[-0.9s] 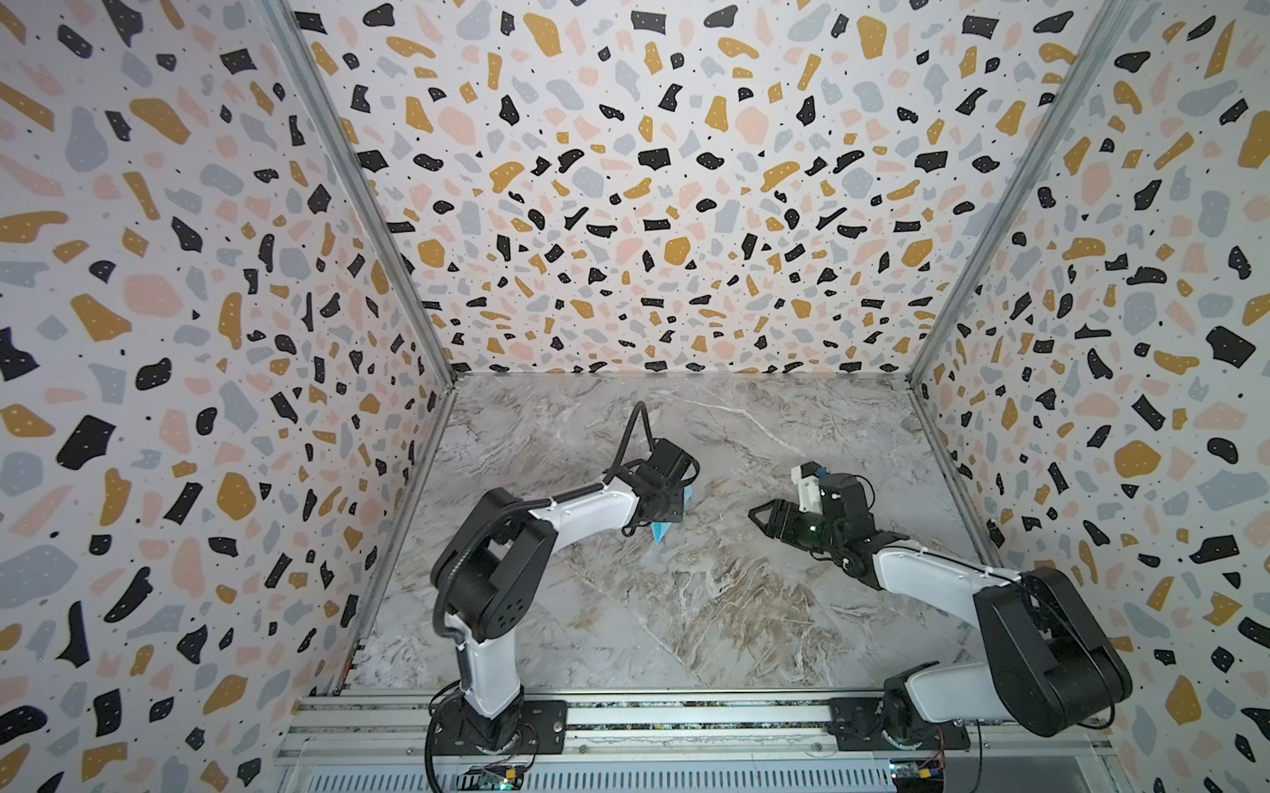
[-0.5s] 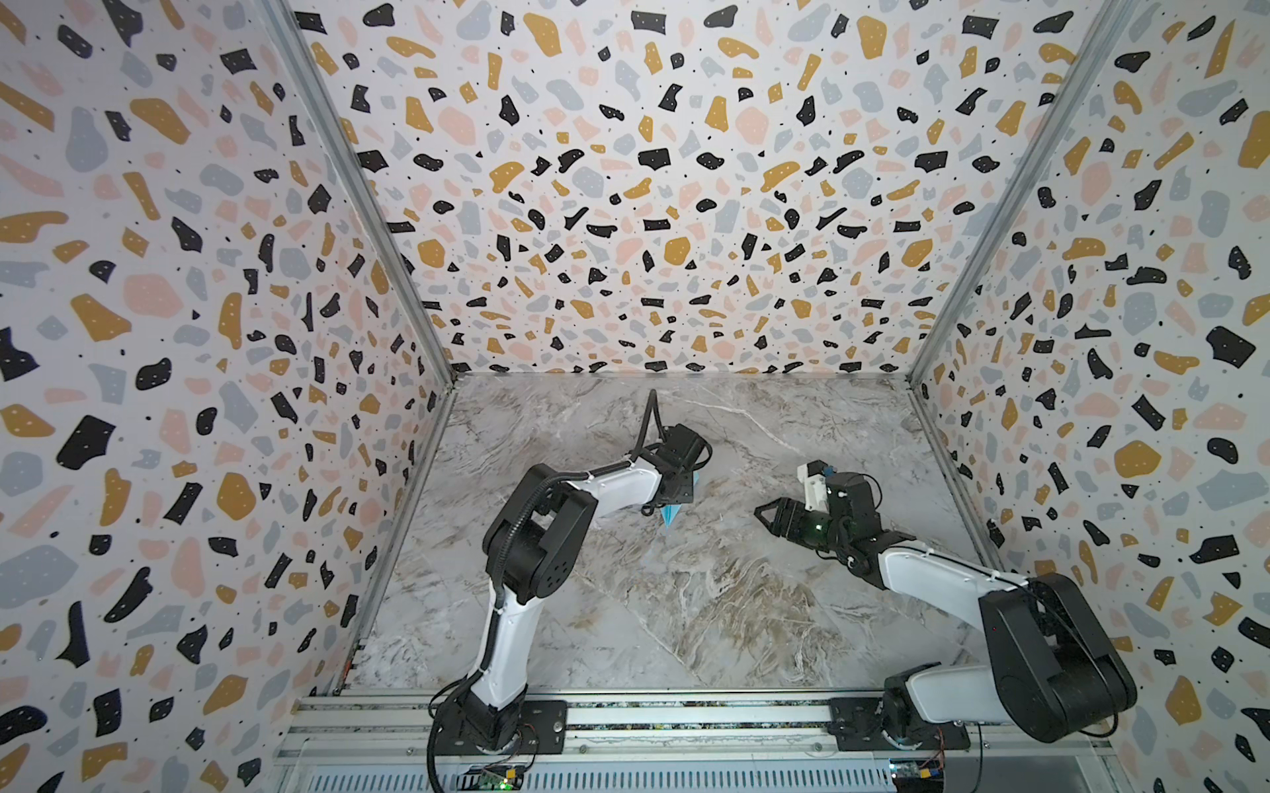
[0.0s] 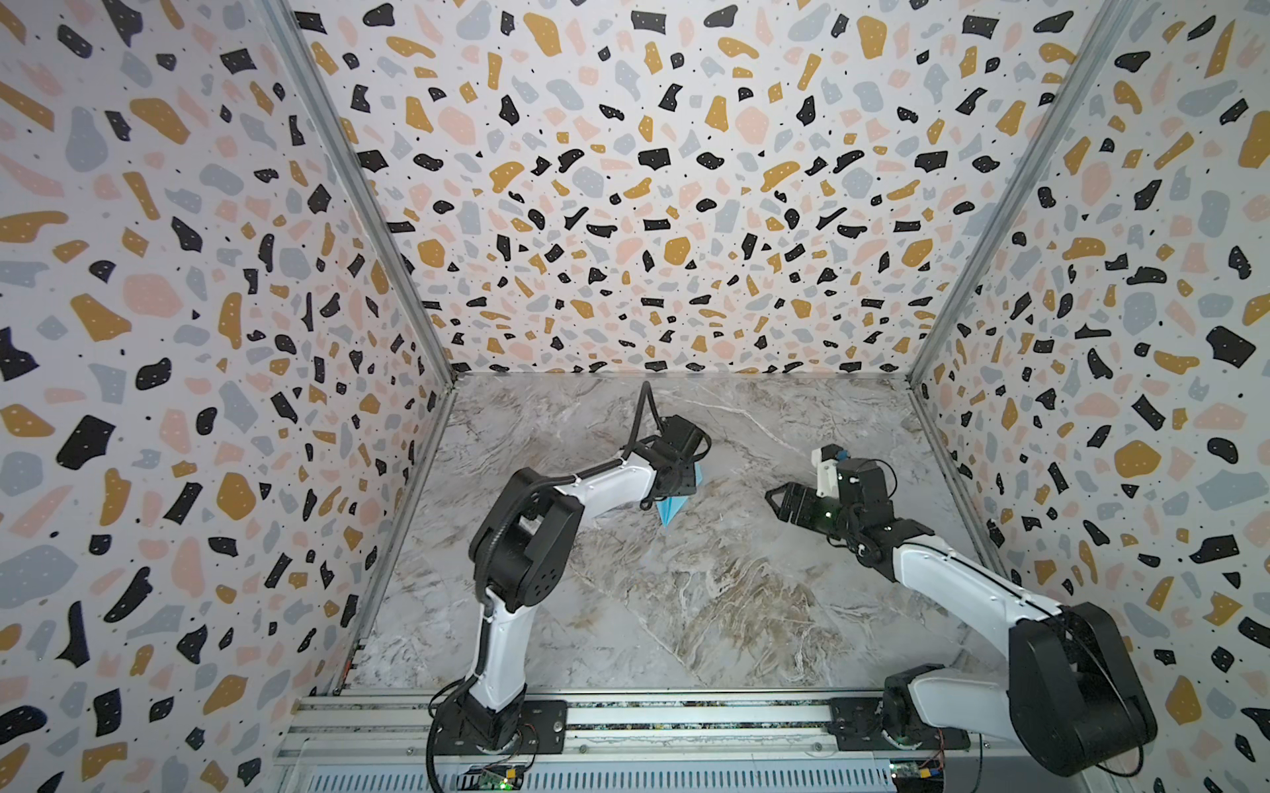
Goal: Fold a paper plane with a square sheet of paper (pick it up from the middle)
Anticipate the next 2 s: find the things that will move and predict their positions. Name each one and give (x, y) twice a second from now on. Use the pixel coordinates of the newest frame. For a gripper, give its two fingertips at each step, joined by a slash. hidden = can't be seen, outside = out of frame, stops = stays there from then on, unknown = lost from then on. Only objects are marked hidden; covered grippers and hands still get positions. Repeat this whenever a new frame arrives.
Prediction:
robot's left gripper: (665, 479)/(684, 478) (541, 443)/(589, 426) (462, 500)/(512, 478) stops
robot's right gripper: (767, 493)/(794, 503) (829, 430)/(876, 439) (837, 487)/(885, 491) (831, 480)/(878, 479) (825, 483)/(872, 479)

